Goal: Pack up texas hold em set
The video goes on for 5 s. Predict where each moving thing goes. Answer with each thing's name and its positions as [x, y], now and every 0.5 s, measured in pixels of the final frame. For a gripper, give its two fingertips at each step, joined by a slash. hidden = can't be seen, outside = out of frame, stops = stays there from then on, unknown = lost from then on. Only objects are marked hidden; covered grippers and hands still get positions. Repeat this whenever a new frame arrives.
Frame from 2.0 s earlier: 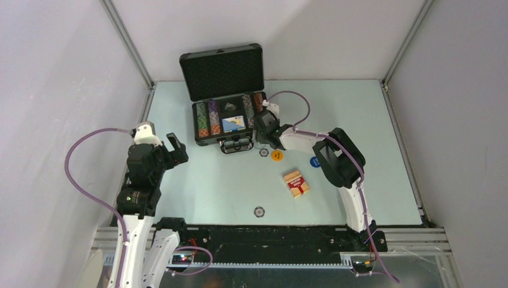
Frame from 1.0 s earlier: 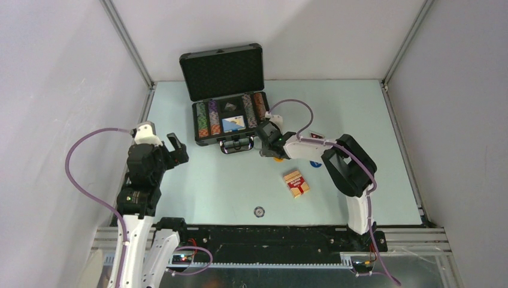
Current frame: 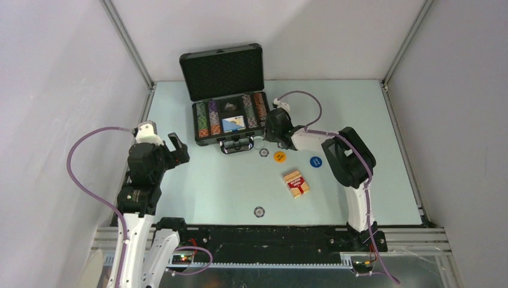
clear round dealer button: [258, 143] [256, 145] [255, 146] [247, 150] [235, 157] [235, 158] [235, 158] hidden [237, 158] hidden hidden
robot's right gripper: [265, 135]/[272, 135] [259, 136]/[265, 136] [254, 138]/[259, 139] [253, 141]/[257, 141] [240, 159]/[244, 158] [237, 159]/[250, 156] [221, 155]/[241, 149] [226, 157]/[246, 153] [229, 157]/[245, 153] [239, 158]/[252, 155] [250, 168]/[264, 165]

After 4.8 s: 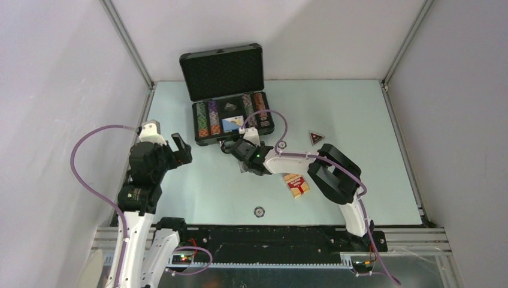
red card deck box: [296, 184] [296, 184] [296, 184] [296, 184] [295, 185] [292, 186] [291, 187] [291, 187] [292, 185] [270, 152] [231, 118]
robot's left gripper: [166, 152]/[189, 146] [167, 152]/[190, 147] [170, 152]/[193, 147] [173, 152]/[196, 148] [175, 152]/[198, 148] [175, 152]/[198, 148] [175, 152]/[198, 149] [176, 152]/[199, 149] [177, 152]/[200, 149] [177, 152]/[200, 149] [172, 151]/[195, 148]
robot's right gripper: [247, 165]/[261, 162] [251, 169]/[272, 163] [285, 156]/[308, 161] [286, 168]/[309, 170] [286, 177]/[308, 173] [284, 184]/[305, 179] [283, 188]/[299, 183] [285, 185]/[297, 181] [290, 181]/[294, 180] [276, 155]/[280, 153] [231, 111]/[233, 107]

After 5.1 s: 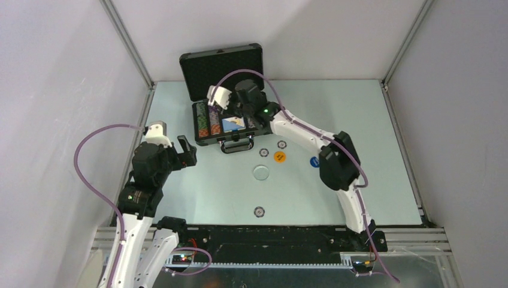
red card deck box: [218, 109] hidden hidden hidden [228, 108] [228, 108] [229, 109] hidden [228, 108] stops
robot's right gripper: [227, 106]/[228, 102] [227, 104]/[227, 100] [227, 102]/[227, 96] [225, 102]/[225, 93] [222, 91]/[226, 82] [223, 82]/[229, 78] [211, 102]/[216, 102] [213, 117]/[219, 117] [217, 111]/[222, 112] [219, 112]/[225, 113] [223, 110]/[229, 112]

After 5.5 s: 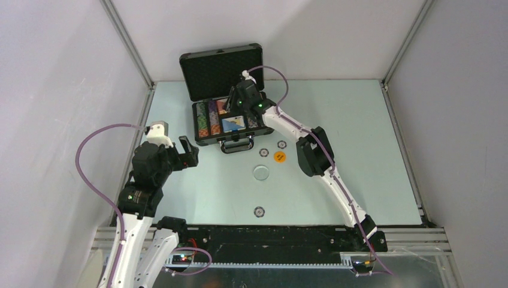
robot's right gripper: [225, 107]/[230, 109] [225, 108]/[231, 110] [217, 110]/[223, 111] [204, 97]/[211, 98] [212, 107]/[217, 108] [215, 107]/[220, 109] [209, 105]/[215, 106] [211, 100]/[217, 101] [221, 103]/[225, 105] stops

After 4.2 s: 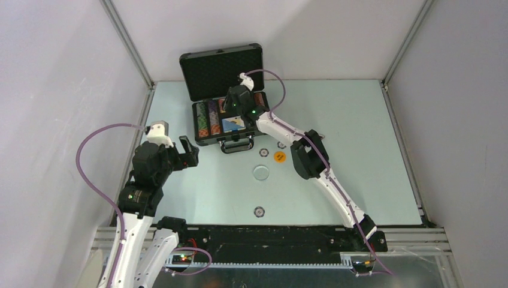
robot's left gripper: [174, 151]/[197, 148] [174, 151]/[197, 148] [174, 151]/[197, 148] [174, 151]/[197, 148] [174, 151]/[197, 148] [174, 151]/[197, 148] [174, 151]/[197, 148] [174, 151]/[197, 148] [174, 151]/[197, 148] [192, 119]/[211, 111] [214, 93]/[230, 87]
robot's right gripper: [223, 104]/[228, 105] [223, 104]/[228, 105] [212, 105]/[217, 106] [218, 104]/[223, 105] [219, 103]/[224, 104] [213, 107]/[217, 108] [218, 107]/[222, 109] [224, 105]/[228, 106] [234, 97]/[241, 97] [290, 121]/[300, 123] [300, 114]/[306, 118]

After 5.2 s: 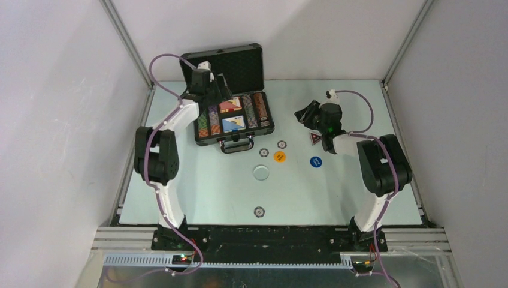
robot's left gripper: [216, 100]/[232, 94] [217, 103]/[230, 97] [221, 107]/[233, 103] [224, 106]/[227, 105] [223, 106]/[226, 105] [223, 106]/[225, 105] [224, 105]/[234, 104] [222, 108]/[236, 107] [211, 103]/[231, 99] [202, 103]/[222, 96] [195, 104]/[213, 95]
robot's right gripper: [296, 112]/[301, 115] [296, 111]/[301, 113] [295, 113]/[301, 115] [295, 114]/[300, 116] [294, 115]/[300, 117] [293, 116]/[299, 118] [293, 116]/[299, 118] [294, 116]/[299, 119] [271, 125]/[289, 125] [258, 158]/[279, 154] [251, 170]/[272, 165]

